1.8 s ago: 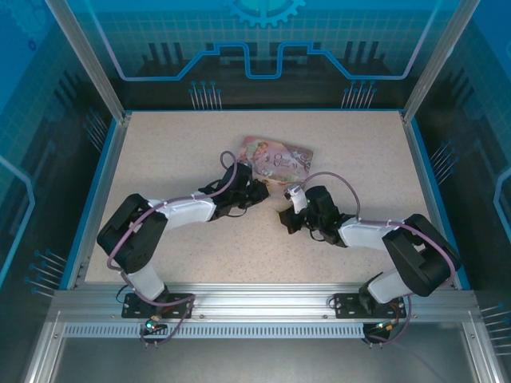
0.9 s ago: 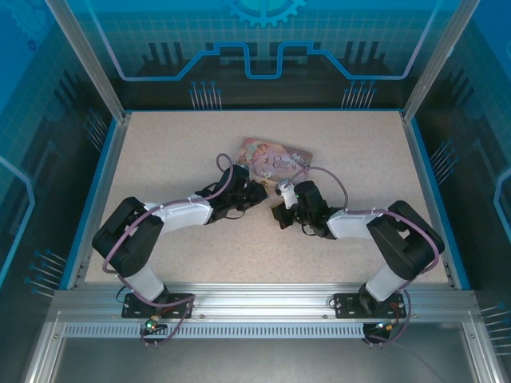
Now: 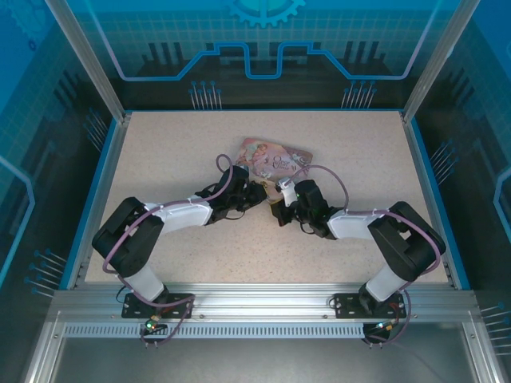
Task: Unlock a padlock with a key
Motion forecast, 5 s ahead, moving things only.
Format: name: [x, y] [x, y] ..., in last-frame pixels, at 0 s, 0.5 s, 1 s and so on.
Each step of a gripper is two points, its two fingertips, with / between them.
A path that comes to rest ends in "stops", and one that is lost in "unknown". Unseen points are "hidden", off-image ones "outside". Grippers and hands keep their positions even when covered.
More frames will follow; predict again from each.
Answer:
robot's left gripper: [262, 192]/[265, 190] [263, 191]/[265, 190] [262, 191]/[265, 189] [261, 188]/[264, 186] [261, 185]/[264, 184] [263, 184]/[265, 183] [263, 184]/[265, 182] [260, 183]/[262, 182] [259, 198]/[265, 194] [249, 201]/[258, 192] [257, 201]/[263, 193]
robot's right gripper: [273, 204]/[273, 204] [273, 203]/[273, 203] [272, 201]/[272, 201] [271, 198]/[271, 198] [271, 195]/[271, 195] [271, 192]/[271, 192] [270, 191]/[270, 190] [267, 190]/[268, 190] [271, 202]/[271, 202] [271, 204]/[271, 204] [269, 206]/[269, 206]

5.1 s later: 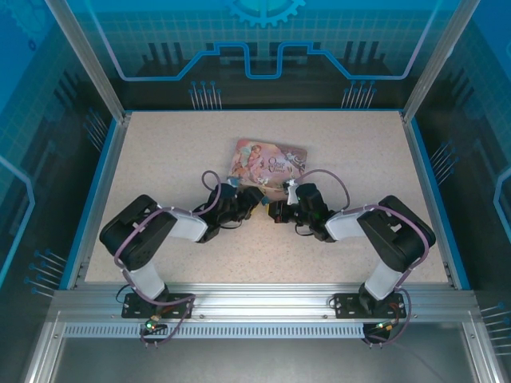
small blue padlock: [265, 200] [263, 200] [263, 200] [262, 200] [260, 200] [257, 200] [255, 199] [255, 199] [254, 198] [254, 197] hidden
robot's right gripper: [269, 206]/[269, 206] [268, 205]/[268, 205] [267, 203]/[269, 203] [277, 202]/[285, 200] [274, 205]/[282, 196] [267, 210]/[272, 196] [263, 204]/[266, 193] [263, 202]/[266, 195] [264, 197]/[265, 195] stops

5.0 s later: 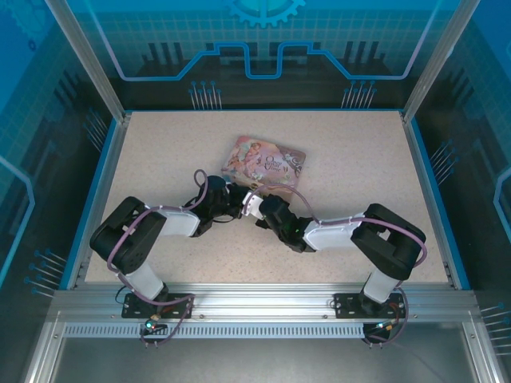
robot's left gripper: [257, 193]/[258, 191] [257, 192]/[258, 191] [257, 193]/[258, 191] [257, 193]/[257, 191] [256, 193]/[256, 192] [256, 195]/[256, 194] [253, 199]/[253, 198] [254, 196]/[256, 195] [256, 204]/[262, 203] [252, 196]/[262, 196] [201, 163]/[219, 158]
robot's right gripper: [263, 198]/[263, 198] [264, 203]/[270, 193] [263, 202]/[267, 193] [261, 197]/[261, 196] [260, 198]/[260, 198] [259, 203]/[263, 199] [281, 192]/[294, 187] [291, 191]/[305, 187] [294, 193]/[308, 189] [297, 196]/[313, 191] [297, 184]/[321, 188]

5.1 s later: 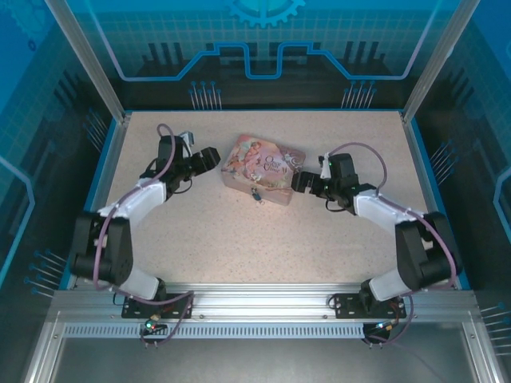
pink illustrated tin box: [263, 169] [263, 169] [260, 173] [260, 180] stops
small blue padlock: [256, 195] [256, 195] [263, 200] [271, 204] [271, 204] [271, 204] hidden hidden hidden hidden hidden
small metal keys: [261, 202] [261, 202] [269, 204] [277, 207] [277, 207] hidden hidden hidden hidden hidden hidden
robot's left gripper: [200, 159]/[217, 153] [224, 155]/[237, 150] [223, 173]/[236, 169] [217, 181]/[232, 177] [222, 159]/[235, 156] [252, 156]/[263, 152] [255, 162]/[266, 158] [252, 163]/[263, 158] [248, 165]/[260, 161] stops
robot's right gripper: [297, 179]/[319, 185] [286, 161]/[305, 170] [274, 157]/[293, 163] [281, 148]/[304, 150] [291, 196]/[312, 187] [279, 221]/[298, 210] [270, 212]/[286, 203] [276, 205]/[286, 200] [281, 200]/[295, 194] [275, 207]/[288, 199] [270, 205]/[279, 198]

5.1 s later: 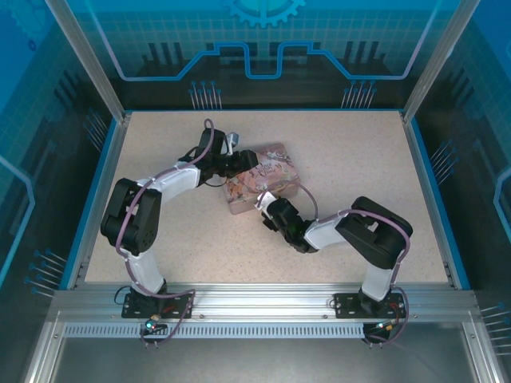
small blue padlock: hidden hidden hidden hidden hidden hidden [275, 204] [277, 203] [279, 200] [281, 197] [282, 195]
robot's right gripper: [270, 205]/[277, 200] [272, 205]/[277, 202] [272, 204]/[283, 196] [267, 204]/[275, 197] [266, 202]/[270, 198] [271, 205]/[275, 202] [272, 210]/[275, 207] [275, 208]/[279, 206] [284, 205]/[287, 204] [289, 203]/[296, 202] [290, 205]/[301, 203]

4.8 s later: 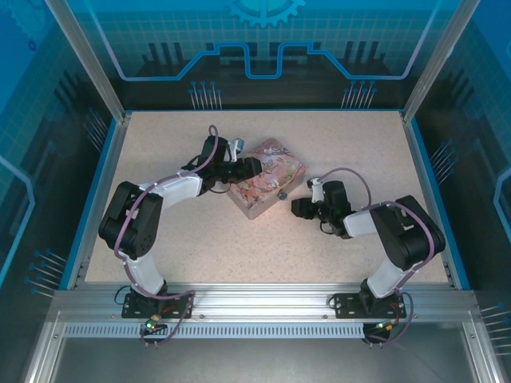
small metal keys: [286, 199] hidden hidden hidden [283, 198] hidden hidden hidden [275, 204] [278, 204] [281, 203]
robot's right gripper: [294, 202]/[303, 201] [279, 201]/[291, 197] [273, 203]/[278, 200] [284, 202]/[289, 200] [280, 195]/[292, 192] [279, 191]/[291, 188] [273, 191]/[284, 188] [274, 198]/[281, 195] [278, 200]/[280, 200] [281, 199]/[281, 199] [284, 197]/[284, 197]

